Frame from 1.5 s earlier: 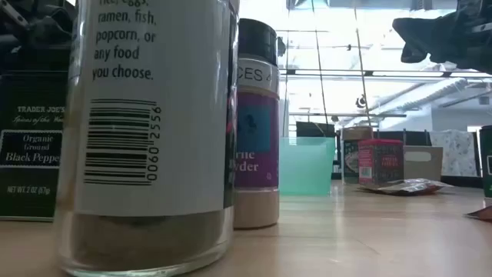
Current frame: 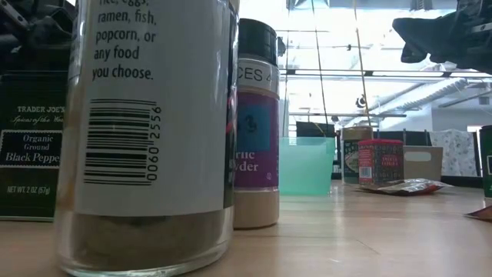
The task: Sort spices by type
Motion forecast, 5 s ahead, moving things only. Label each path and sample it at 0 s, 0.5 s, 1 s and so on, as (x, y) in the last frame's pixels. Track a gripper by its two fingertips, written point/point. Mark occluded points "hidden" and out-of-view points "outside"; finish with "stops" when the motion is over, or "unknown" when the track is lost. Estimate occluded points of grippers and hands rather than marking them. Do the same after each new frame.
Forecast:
robot's left gripper: (101, 49)/(99, 47) (101, 49)/(99, 47) (101, 49)/(99, 47) (105, 14)/(103, 12) (113, 3)/outside (142, 36)/(141, 33) outside outside (94, 19)/(90, 14) (93, 34)/(90, 30) (17, 33)/(16, 32)
robot's right gripper: (393, 22)/(393, 22) (393, 22)/(393, 22) (393, 22)/(393, 22) (393, 22)/(393, 22) (388, 21)/(388, 21) (360, 19)/(360, 19) (357, 22)/(357, 22) (357, 21)/(357, 21) (356, 22)/(356, 22) (355, 27)/(355, 27) (355, 28)/(355, 28)

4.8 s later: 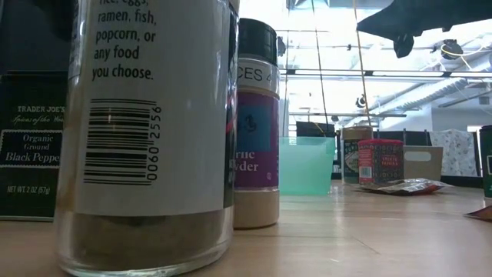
robot's left gripper: (68, 38)/(66, 34) (42, 27)/(42, 26) (28, 17)/outside (119, 61)/(84, 22) (86, 89)/(27, 57) (90, 120)/(35, 105) (79, 117)/(49, 110) (130, 17)/(124, 5) (129, 49)/(137, 49) (128, 91)/(136, 92) (123, 119)/(131, 119)

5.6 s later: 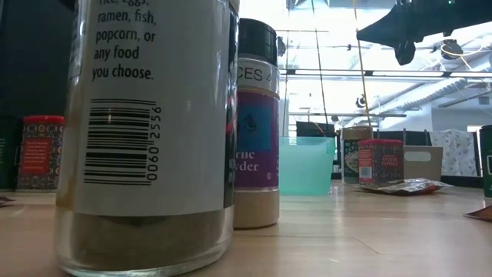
robot's left gripper: (120, 131)/(129, 133) (123, 139)/(131, 141) (123, 146)/(132, 148) (119, 148)/(131, 150) (124, 129)/(135, 131) (175, 79)/(184, 72) (188, 26)/(192, 12) (183, 11)/outside (183, 12)/outside (181, 15)/(186, 3) (181, 14)/(186, 4)
robot's right gripper: (355, 37)/(355, 37) (356, 40)/(356, 40) (356, 43)/(356, 43) (356, 43)/(356, 43) (356, 43)/(356, 43) (345, 35)/(345, 35) outside (308, 27)/(308, 27) (337, 81)/(337, 83) (358, 67)/(366, 74) (348, 101)/(368, 110)

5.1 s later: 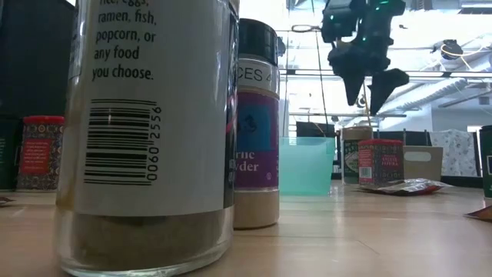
spice jar with tan lid: (357, 155) (357, 155) (357, 155) (357, 155) (328, 122) (294, 92) (280, 113) (274, 127) (276, 144) (271, 149) (267, 153)
robot's left gripper: (181, 14)/(185, 4) (182, 14)/(185, 5) (181, 16)/(184, 7) (180, 16)/(184, 8) (180, 16)/(184, 7) (175, 3)/outside (169, 4)/outside (168, 8)/(172, 3) (166, 11)/(170, 6) stops
robot's right gripper: (350, 107)/(371, 115) (343, 127)/(364, 132) (340, 140)/(361, 142) (343, 145)/(359, 146) (324, 101)/(338, 105) (282, 80)/(292, 86) (271, 101)/(272, 105) (270, 125)/(267, 125) (271, 131)/(270, 133) (269, 131)/(267, 134) (265, 119)/(263, 123)

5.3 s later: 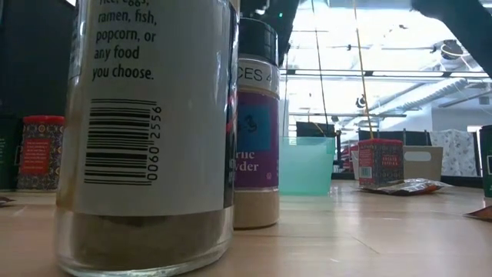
spice jar with tan lid: (264, 156) (269, 155) (274, 155) stops
robot's left gripper: (166, 12)/(170, 6) (166, 13)/(170, 6) (165, 13)/(170, 6) (165, 13)/(170, 6) (165, 13)/(170, 6) (165, 15)/(169, 7) (165, 20)/(168, 9) (162, 34)/(167, 14) (147, 50)/(160, 33) (74, 81)/(94, 74) (79, 107)/(81, 107)
robot's right gripper: (262, 81)/(261, 88) (269, 121)/(265, 124) (271, 130)/(269, 133) (264, 126)/(261, 132) (266, 109)/(265, 107) (291, 21)/(290, 38) (320, 14)/(316, 35) (365, 57)/(369, 76) (337, 50)/(346, 55) (339, 33)/(350, 41) (335, 29)/(345, 36)

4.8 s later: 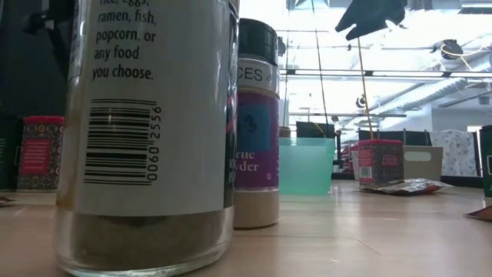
red patterned paprika tin: (45, 153) (45, 153) (48, 153) (43, 152) (43, 152) (43, 152) (43, 152) (43, 152) (47, 136) (57, 96) (67, 56)
robot's left gripper: (78, 100)/(83, 100) (81, 114)/(82, 114) (79, 125)/(79, 125) (84, 117)/(84, 117) (76, 102)/(87, 102) (78, 105)/(100, 107) (79, 104)/(102, 106) (70, 107)/(96, 105) (55, 129)/(81, 129) (58, 149)/(82, 148) (74, 100)/(93, 91)

